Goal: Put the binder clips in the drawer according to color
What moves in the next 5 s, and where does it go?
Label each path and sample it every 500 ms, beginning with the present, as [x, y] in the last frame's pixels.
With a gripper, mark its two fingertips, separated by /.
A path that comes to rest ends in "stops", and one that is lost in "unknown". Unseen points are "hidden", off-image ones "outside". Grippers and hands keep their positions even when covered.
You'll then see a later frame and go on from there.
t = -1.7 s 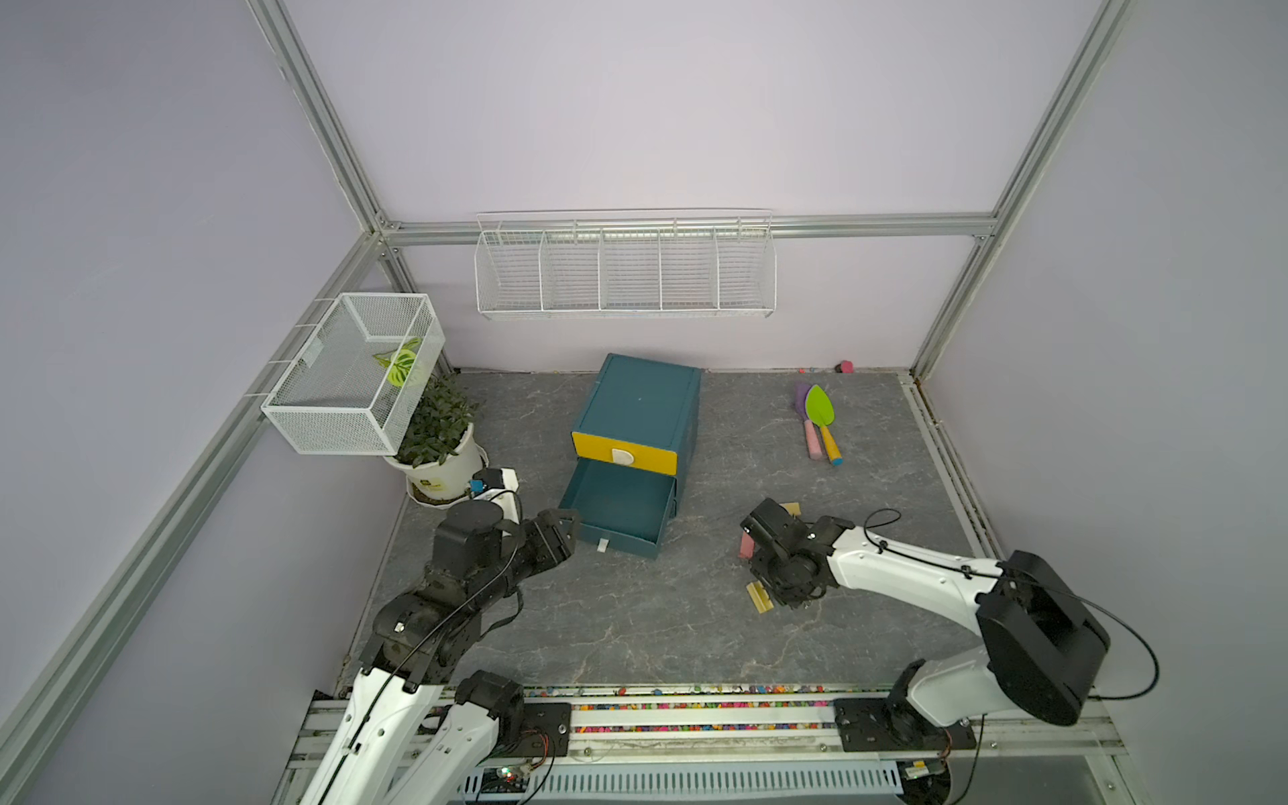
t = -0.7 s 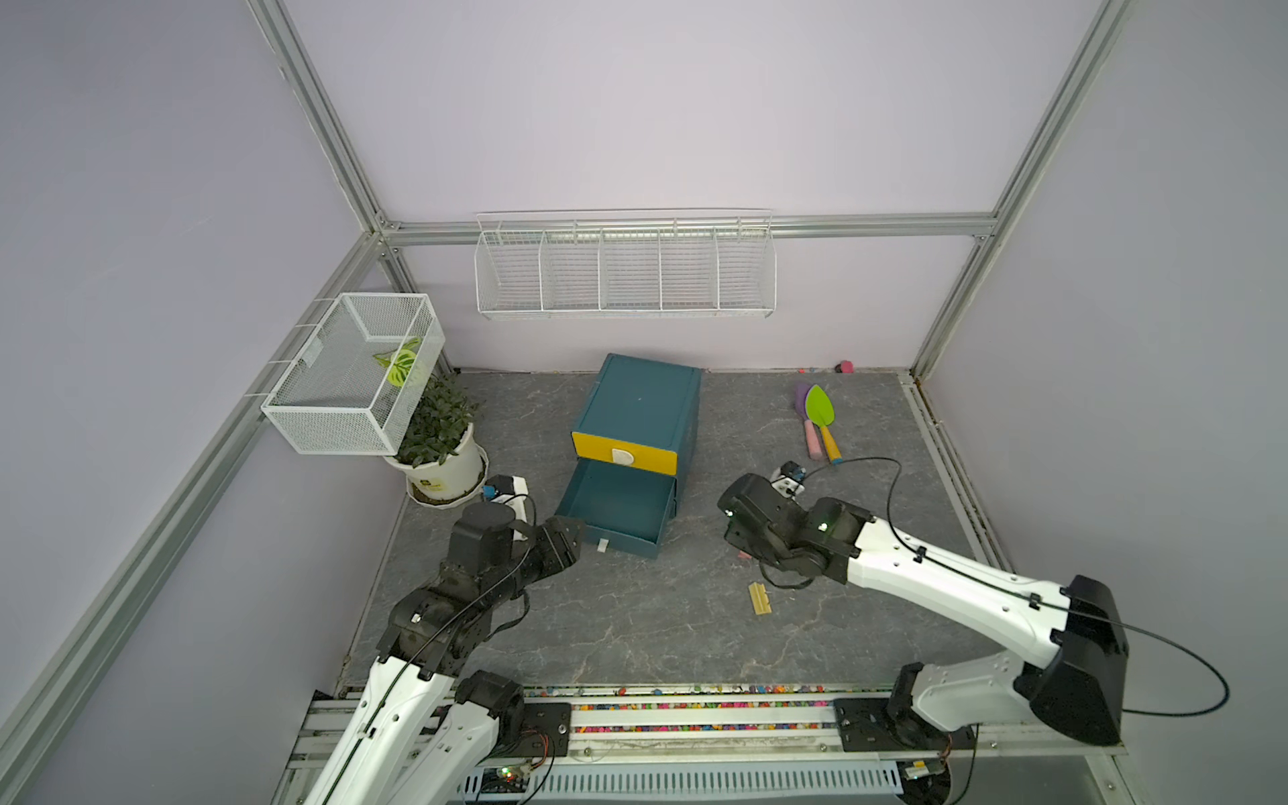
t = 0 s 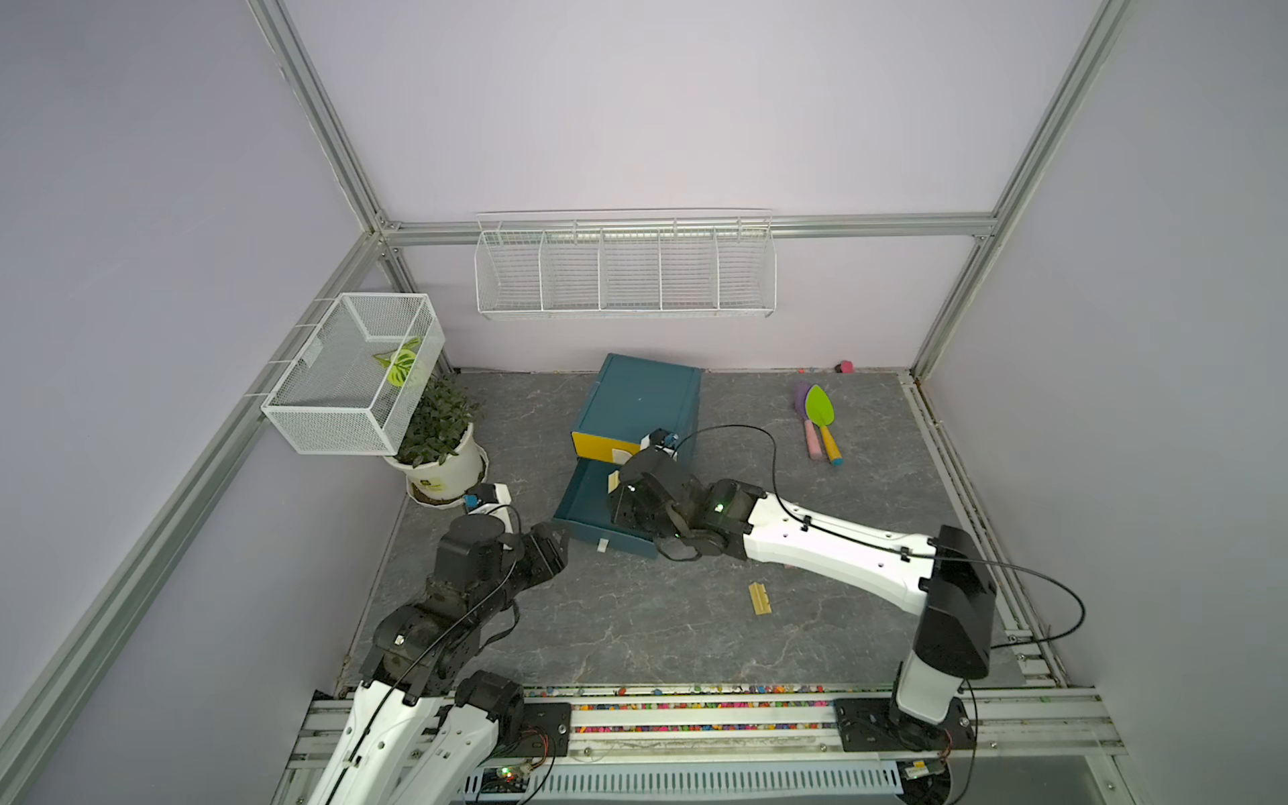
yellow binder clip: [614, 481] [603, 506] [598, 517] stops
robot's right gripper: [608, 498]/[625, 503] [600, 501]/[622, 511] [636, 495]/[670, 506] [749, 549]/[784, 582] [744, 557]/[773, 606] [743, 567]/[766, 614] [747, 577]/[769, 623] [747, 572]/[766, 620] [748, 566]/[763, 609] stops

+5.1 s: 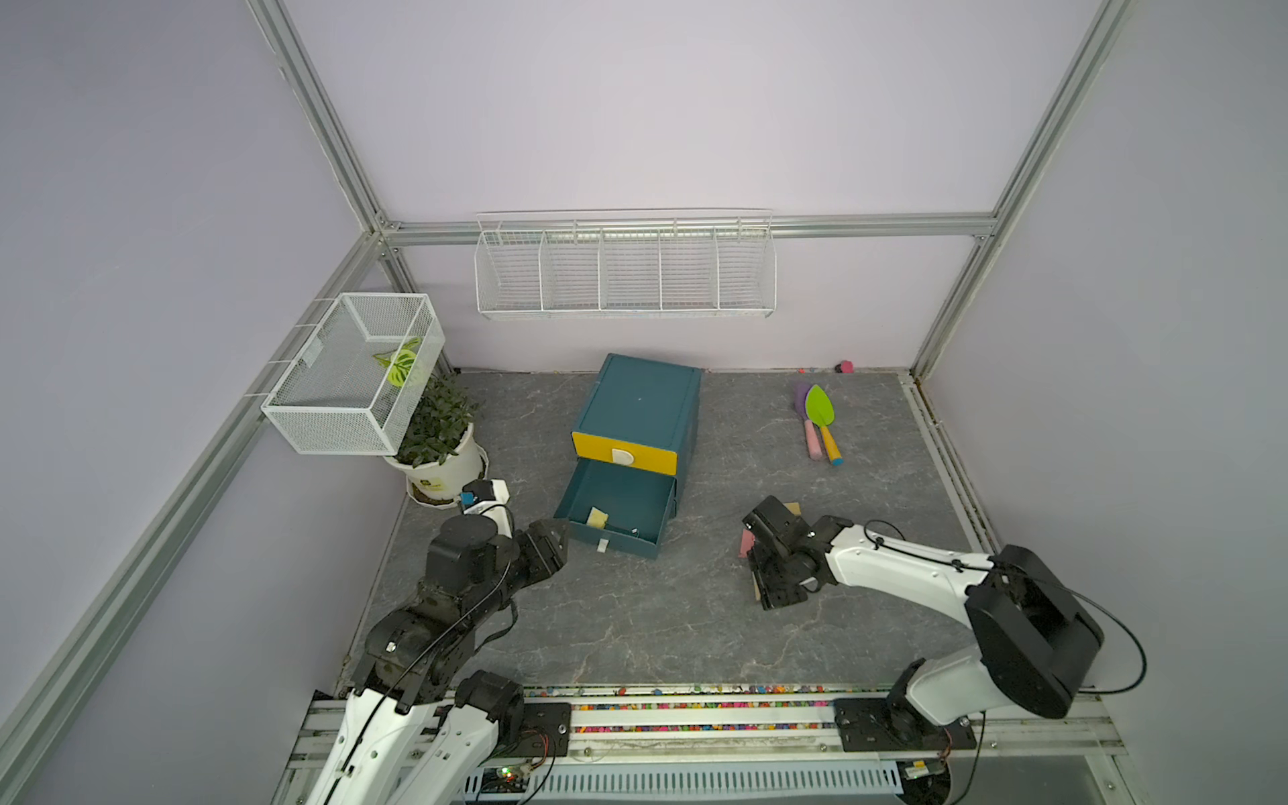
yellow binder clip: [761, 588] hidden hidden hidden hidden [622, 525] stops
robot's right gripper: [755, 570]/[764, 600] [715, 508]/[739, 524] [620, 491]/[648, 485] [604, 514]/[630, 503] [602, 514]/[632, 502] [621, 509]/[653, 497] [780, 499]/[823, 504] [765, 509]/[811, 508] [772, 514]/[810, 513] [776, 513]/[802, 513] [775, 500]/[801, 499]

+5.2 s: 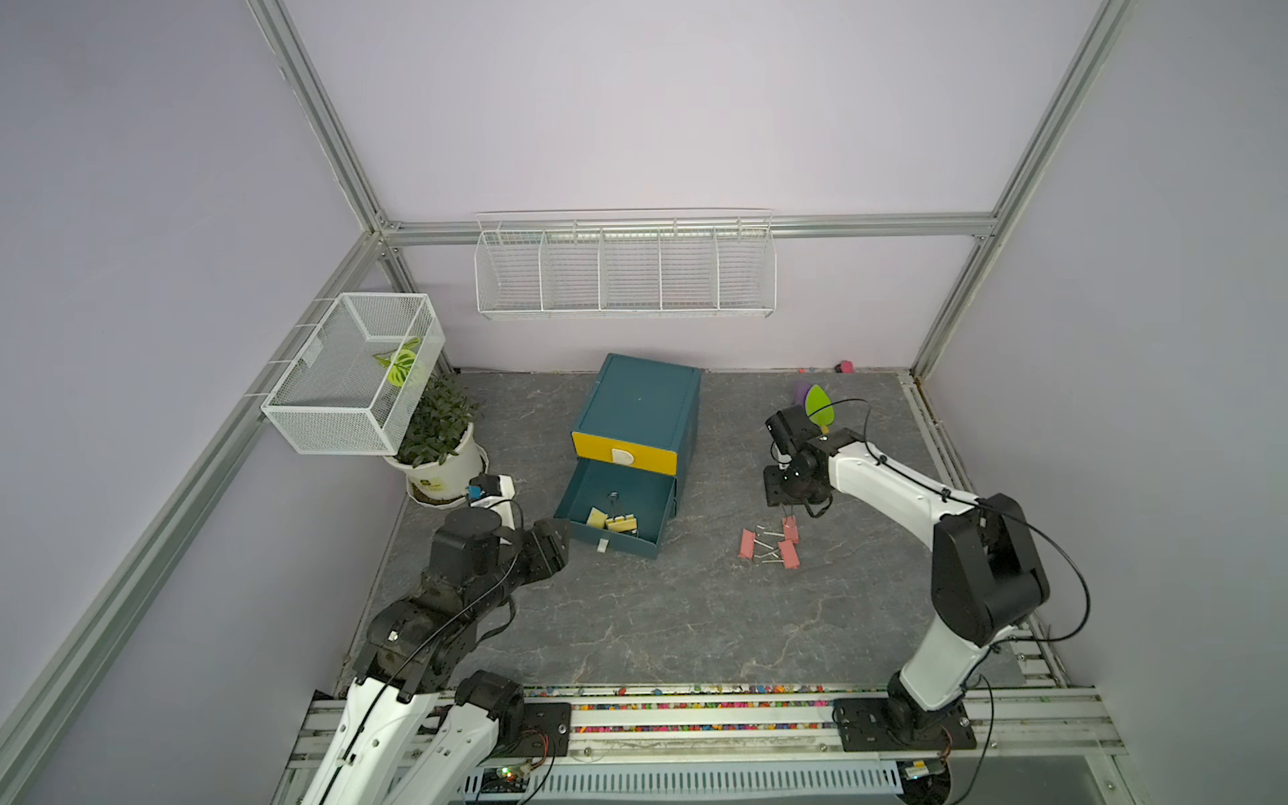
yellow binder clip: [598, 517] [598, 517] [598, 517] [598, 517] [598, 517] [598, 517] [598, 517] [598, 517] [598, 515] [601, 505] [609, 484]
yellow binder clip: [622, 525] [622, 525] [622, 525] [622, 525] [622, 525] [622, 525] [622, 525] [622, 525] [622, 523] [625, 513] [633, 492]
yellow binder clip: hidden hidden hidden hidden hidden [632, 503] [632, 503] [632, 503] [633, 501] [635, 493] [638, 477]
robot's left gripper: [536, 535]/[570, 524] [536, 535]/[570, 524] [535, 535]/[568, 524] [535, 535]/[568, 524] [556, 545]/[581, 534] [588, 566]/[597, 554] [597, 552]/[601, 538] [598, 554]/[602, 540] [601, 545]/[602, 541] [601, 540]/[601, 538] [610, 508]/[611, 506]
robot's right gripper: [769, 496]/[795, 494] [704, 486]/[731, 475] [612, 497]/[635, 476] [612, 502]/[633, 482] [615, 509]/[644, 482] [654, 503]/[683, 484] [677, 518]/[705, 504] stops

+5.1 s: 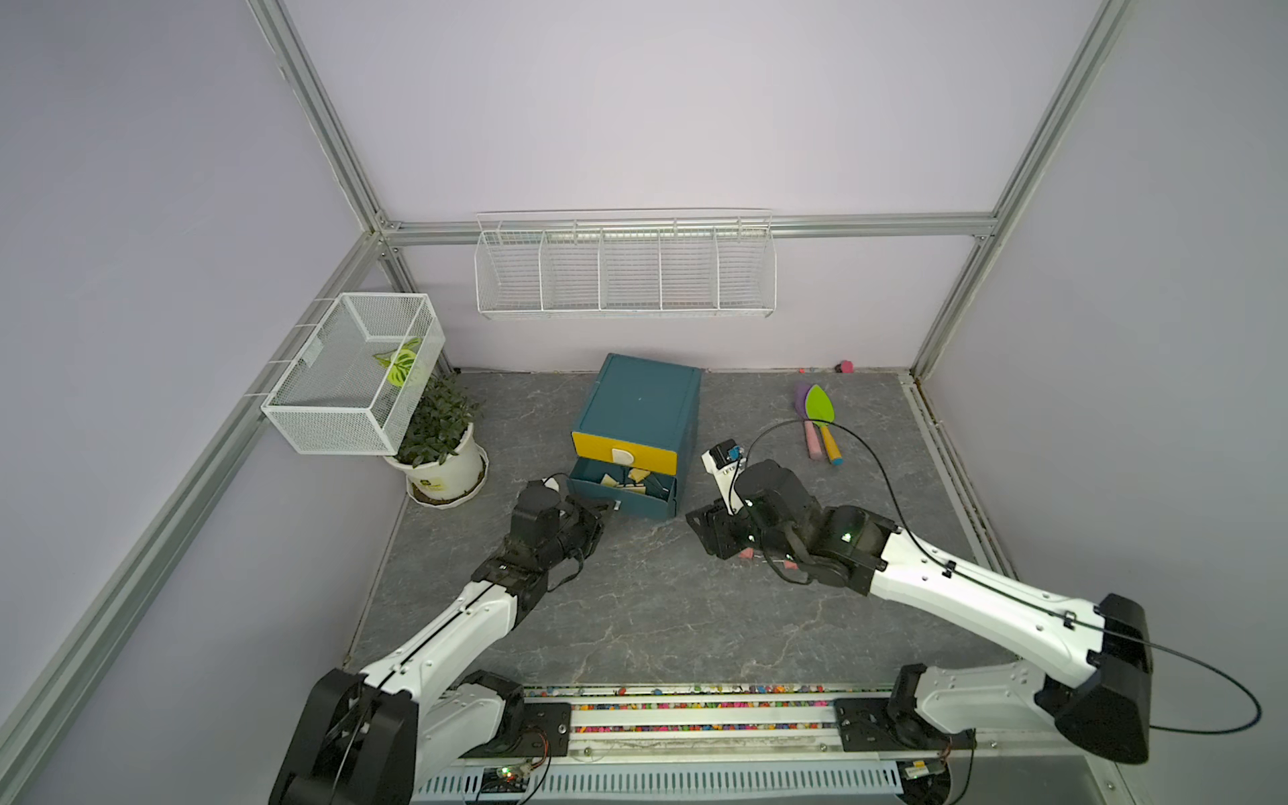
teal drawer with white pull tab: hidden [632, 497] [632, 497] [632, 497] [632, 497] [632, 497] [630, 500] [626, 509] [622, 520] stops
robot's left gripper: [612, 505]/[613, 503] [624, 484]/[625, 482] [621, 492]/[629, 475] [615, 533]/[626, 513] [619, 531]/[627, 512] [626, 513]/[630, 500] [629, 505]/[629, 504] [618, 531]/[619, 529] [610, 548]/[611, 546] [610, 560]/[611, 558] [606, 569]/[613, 556]
robot's right gripper: [687, 518]/[714, 505] [708, 527]/[736, 515] [720, 530]/[749, 519] [749, 540]/[780, 536] [749, 534]/[779, 531] [748, 535]/[777, 532] [747, 536]/[777, 533] [761, 537]/[795, 537] [781, 543]/[817, 546] [778, 557]/[815, 556] [777, 572]/[811, 569]

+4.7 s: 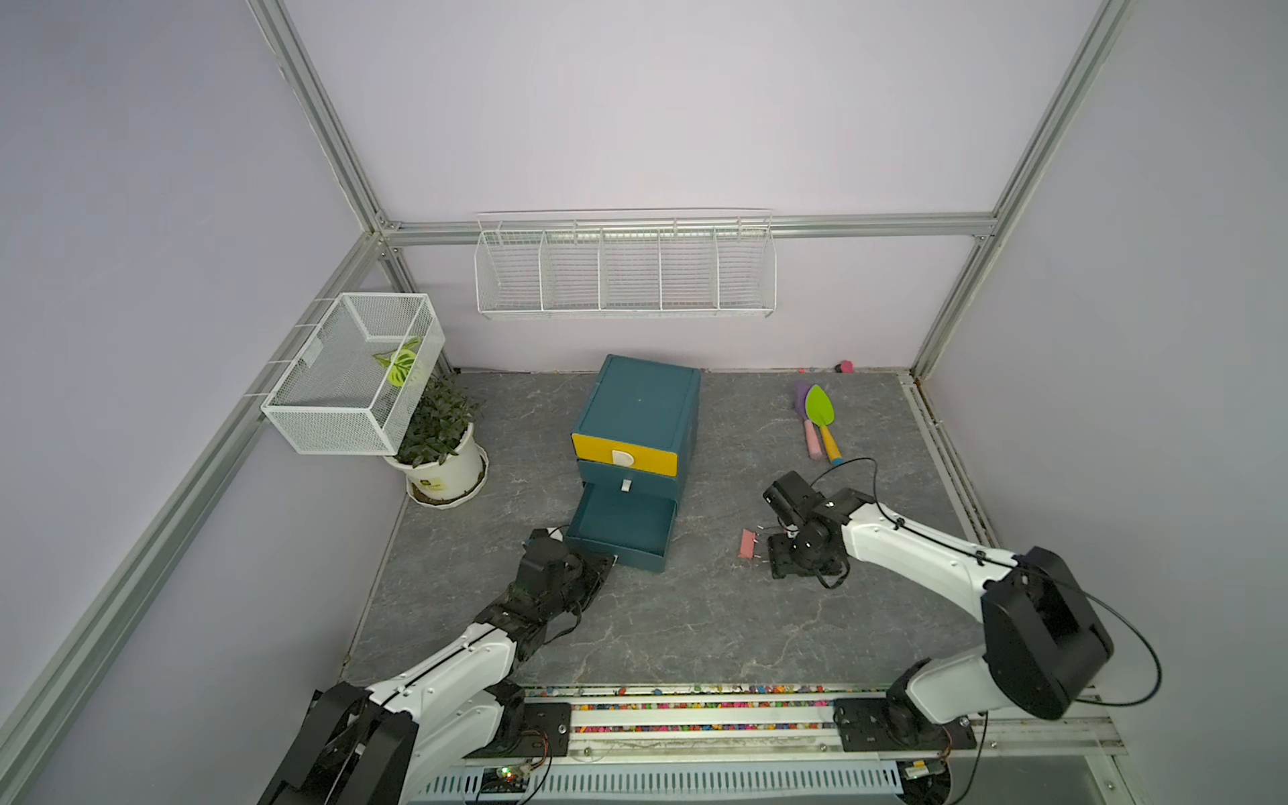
pink binder clip: hidden hidden hidden hidden [642, 519] [642, 533] [643, 543] stops
robot's left gripper: [611, 561]/[612, 559] [602, 572]/[611, 555] [590, 566]/[601, 551] [576, 549]/[591, 536] [557, 545]/[575, 531] stops
robot's right gripper: [776, 567]/[812, 565] [777, 573]/[809, 570] [780, 568]/[798, 566] [782, 566]/[796, 564] [661, 531]/[674, 527] [643, 537]/[662, 533] [664, 539]/[691, 534] [733, 548]/[766, 552] [731, 548]/[756, 554] [734, 547]/[748, 550] [708, 544]/[722, 544]

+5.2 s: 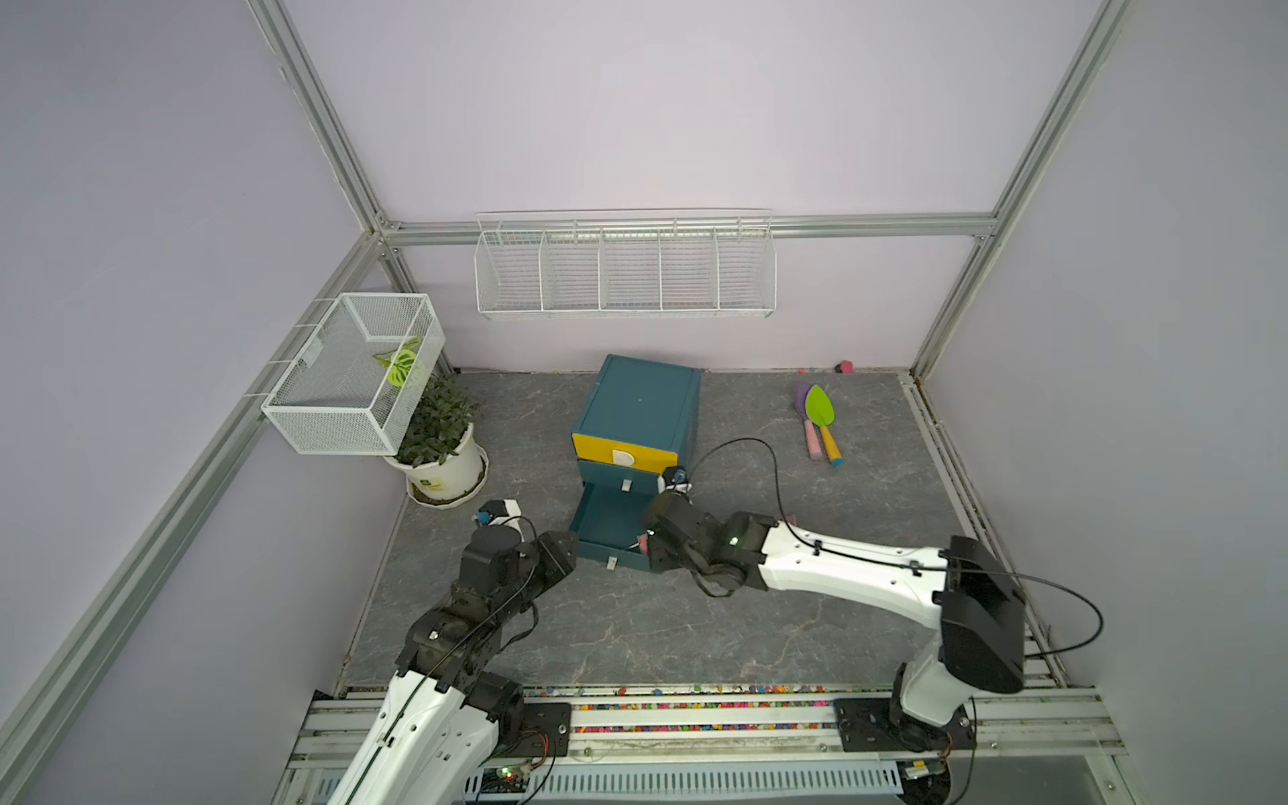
pink binder clip: [787, 529] hidden hidden hidden [787, 529] [787, 529] hidden hidden [637, 520] [621, 524] [612, 519]
robot's left gripper: [558, 549]/[576, 536] [557, 550]/[574, 537] [557, 550]/[574, 537] [558, 551]/[575, 538] [560, 550]/[578, 537] [561, 549]/[578, 535] [561, 548]/[579, 535] [562, 547]/[579, 533] [567, 553]/[581, 542] [572, 558]/[585, 547] [583, 565]/[593, 555]
robot's right gripper: [654, 536]/[668, 534] [633, 535]/[646, 533] [631, 533]/[660, 528] [774, 526]/[804, 530] [781, 553]/[810, 555] [782, 541]/[802, 542] [785, 539]/[798, 539] [718, 533]/[731, 530] [646, 532]/[660, 528] [629, 533]/[642, 531] [628, 534]/[652, 529]

